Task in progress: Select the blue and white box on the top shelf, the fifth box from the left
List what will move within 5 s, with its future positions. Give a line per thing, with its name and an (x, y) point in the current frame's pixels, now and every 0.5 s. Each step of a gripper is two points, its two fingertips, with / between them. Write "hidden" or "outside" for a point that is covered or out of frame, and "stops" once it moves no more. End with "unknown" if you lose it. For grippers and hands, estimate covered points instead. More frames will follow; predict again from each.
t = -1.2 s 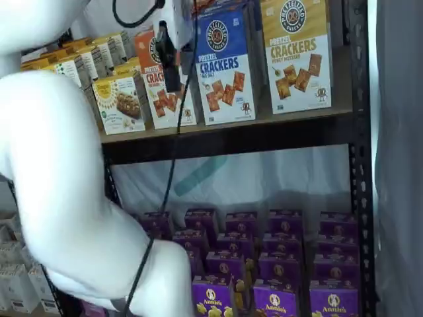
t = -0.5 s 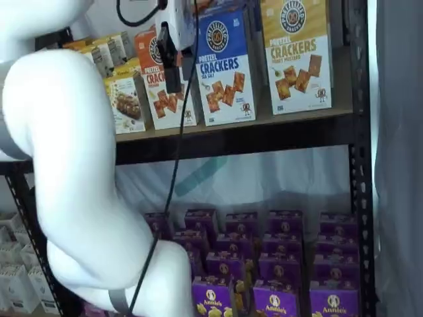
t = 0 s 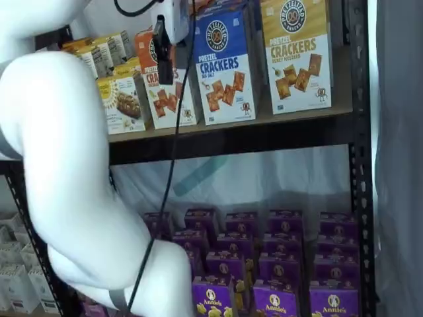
black two-finger gripper: (166, 84)/(182, 67) (161, 71)/(176, 51) (159, 57)/(175, 36) (164, 44)/(179, 22) (171, 33)/(186, 11) (185, 32)/(198, 12) (194, 33)/(206, 13) (196, 35)/(208, 14) (195, 34)/(208, 13) (200, 33)/(211, 13) (204, 37)/(214, 18)

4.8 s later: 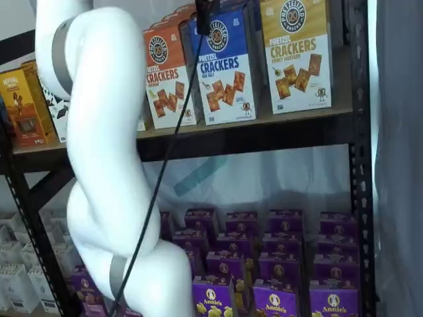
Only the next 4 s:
blue and white pretzel crackers box: (225, 67) (224, 68) (224, 68) (224, 69) (224, 69) (222, 70) (217, 73) (210, 82) (204, 89)
black two-finger gripper: (204, 35)/(214, 15) (204, 40)/(213, 23) (205, 44)/(212, 30) (206, 46)/(211, 35) (206, 47)/(211, 37) (204, 47)/(210, 37) (198, 50)/(204, 40) (189, 59)/(197, 48) (182, 65)/(190, 54)

